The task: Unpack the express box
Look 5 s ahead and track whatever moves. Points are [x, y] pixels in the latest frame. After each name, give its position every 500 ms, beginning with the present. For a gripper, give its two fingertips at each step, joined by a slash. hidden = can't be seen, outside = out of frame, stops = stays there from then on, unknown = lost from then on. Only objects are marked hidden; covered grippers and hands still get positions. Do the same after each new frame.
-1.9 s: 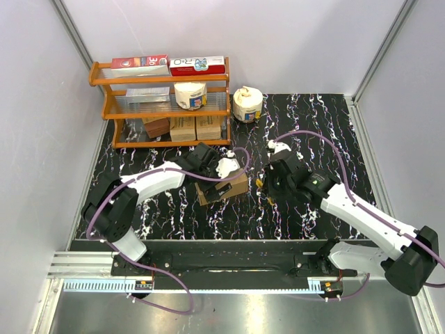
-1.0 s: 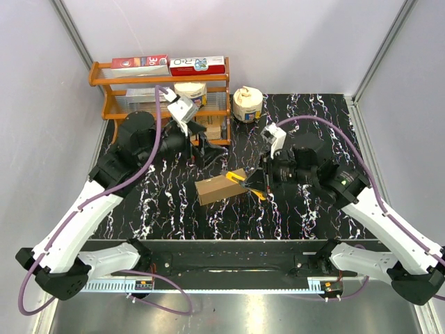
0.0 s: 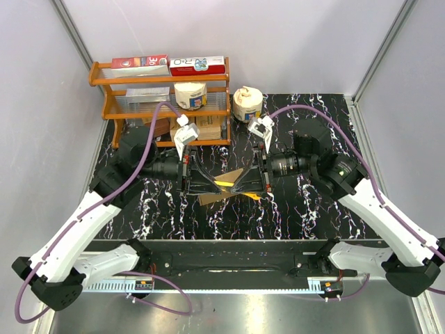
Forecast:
yellow utility knife: [237, 190] [228, 169] [228, 155] [225, 156] [243, 160] [266, 167] [268, 169] [266, 176] [262, 170] stops
left gripper: [222, 191]/[220, 186] [216, 179]/[213, 174] [220, 167]/[217, 162] [221, 170]/[218, 157] [216, 175]/[223, 162] [215, 190]/[229, 181] [216, 194]/[233, 176] [212, 192]/[228, 182] stops
right gripper: [232, 191]/[233, 187] [229, 182]/[241, 164] [225, 164]/[229, 151] [223, 160]/[225, 154] [242, 162]/[242, 158] [262, 169]/[262, 165] [265, 171]/[265, 166] [262, 178]/[262, 174] [257, 172]/[257, 167] stops

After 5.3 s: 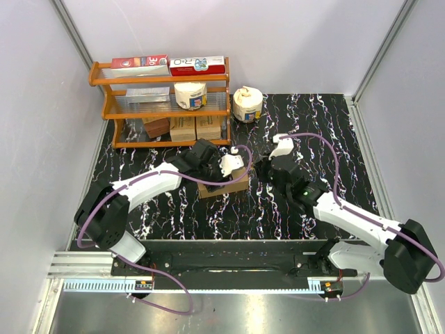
yellow utility knife: [261, 168] hidden hidden [261, 171] [262, 176] [271, 175] [283, 173] [292, 166] [301, 161] stops
left gripper: [212, 191]/[229, 181] [212, 191]/[229, 181] [212, 191]/[229, 181] [213, 191]/[230, 181] [214, 192]/[231, 182] [215, 194]/[233, 181] [216, 188]/[235, 172] [209, 174]/[221, 160] [203, 161]/[211, 150] [202, 173]/[210, 165] [202, 194]/[206, 182]
right gripper: [254, 170]/[254, 165] [254, 170]/[254, 166] [253, 169]/[253, 165] [254, 172]/[254, 167] [257, 177]/[257, 172] [266, 177]/[266, 172] [277, 175]/[277, 170] [286, 169]/[284, 163] [298, 166]/[293, 157] [278, 157]/[273, 149] [254, 157]/[248, 152]

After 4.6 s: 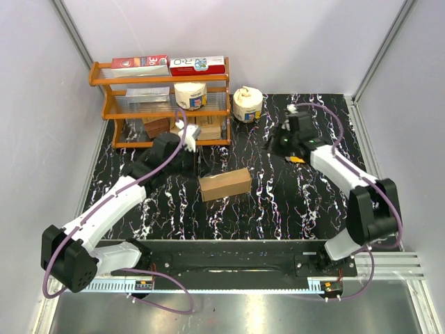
brown cardboard box: [225, 184] [227, 184] [231, 189] [232, 188] [233, 191] [230, 195] [231, 197] [242, 198] [243, 199] [236, 200] [236, 200]
left gripper: [202, 177]/[210, 171] [202, 200]/[204, 186] [207, 191]/[209, 181] [215, 177]/[216, 168] [217, 177]/[228, 169] [218, 177]/[234, 173] [224, 181]/[237, 181] [237, 185]/[248, 185] [234, 187]/[245, 184] [220, 188]/[227, 186] [219, 188]/[224, 187]
right gripper: [270, 153]/[264, 147] [248, 158]/[241, 154] [255, 184]/[248, 182] [257, 188]/[250, 186] [254, 188]/[246, 185] [248, 191]/[239, 188] [254, 192]/[246, 188] [262, 193]/[255, 189] [262, 192]/[256, 189] [256, 192]/[249, 189] [250, 192]/[240, 190]

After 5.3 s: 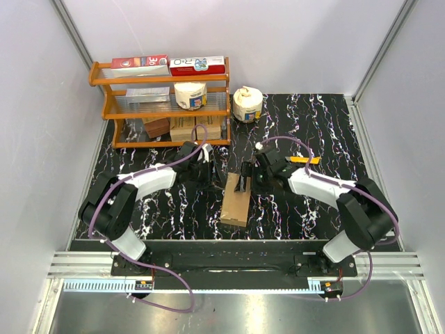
brown cardboard box: [236, 200] [233, 199] [232, 198] [232, 198] [230, 197] [230, 197] [230, 197] [230, 197] [230, 196] [229, 194] [227, 190]
left gripper: [219, 189]/[224, 187] [220, 191]/[224, 189] [218, 191]/[222, 189] [216, 191]/[220, 189] [209, 189]/[214, 188] [215, 188]/[220, 187] [216, 189]/[221, 188] [215, 192]/[219, 191] [215, 193]/[219, 192] [214, 190]/[218, 189] [213, 184]/[216, 183]
right gripper: [245, 192]/[234, 191] [238, 194]/[230, 192] [237, 193]/[230, 191] [237, 192]/[230, 191] [237, 192]/[230, 191] [237, 192]/[230, 191] [237, 192]/[231, 191] [237, 192]/[231, 191] [239, 191]/[232, 190] [242, 188]/[235, 186] [244, 183]/[236, 181]

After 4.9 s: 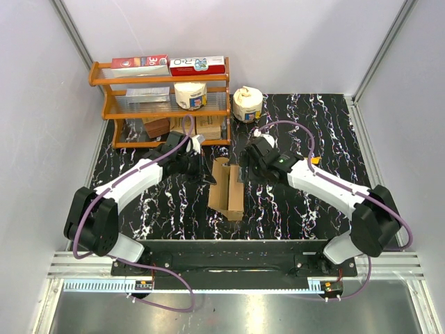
brown cardboard box: [227, 190] [227, 190] [226, 189] [225, 183] [223, 185] [223, 189] [223, 190] [222, 190] [219, 186] [215, 182] [212, 180]
white tube with green cap: hidden hidden [229, 191] [227, 186] [227, 189] [227, 193] [228, 196] [227, 196] [226, 186] [238, 176] [267, 180]
left gripper: [213, 184]/[216, 183] [213, 184]/[216, 183] [211, 184]/[214, 182] [207, 175]/[210, 174] [205, 176]/[208, 175] [204, 179]/[207, 178] [204, 181]/[207, 180] [203, 181]/[206, 180] [199, 177]/[202, 176] [194, 173]/[197, 171] [191, 170]/[193, 168]
right gripper: [245, 183]/[238, 181] [236, 182]/[227, 182] [241, 186]/[233, 184] [247, 189]/[239, 187] [241, 188]/[232, 187] [234, 188]/[223, 187] [233, 189]/[221, 188] [232, 191]/[222, 190] [230, 182]/[222, 180] [242, 173]/[235, 170] [271, 177]/[265, 175]

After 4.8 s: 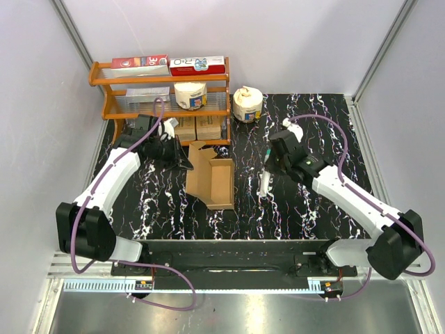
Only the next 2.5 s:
brown cardboard box: [211, 179] [212, 181] [218, 182] stops
white tube with green cap: [266, 173] [271, 195] stops
left gripper: [191, 169]/[193, 168] [191, 171]/[193, 170] [187, 168]/[199, 165] [172, 172]/[186, 165] [155, 178]/[167, 168] [144, 182]/[154, 169]
right gripper: [270, 171]/[264, 169] [275, 188]/[268, 187] [276, 186]/[262, 184] [295, 184]/[281, 180] [319, 184]/[308, 176] [336, 183]/[327, 174]

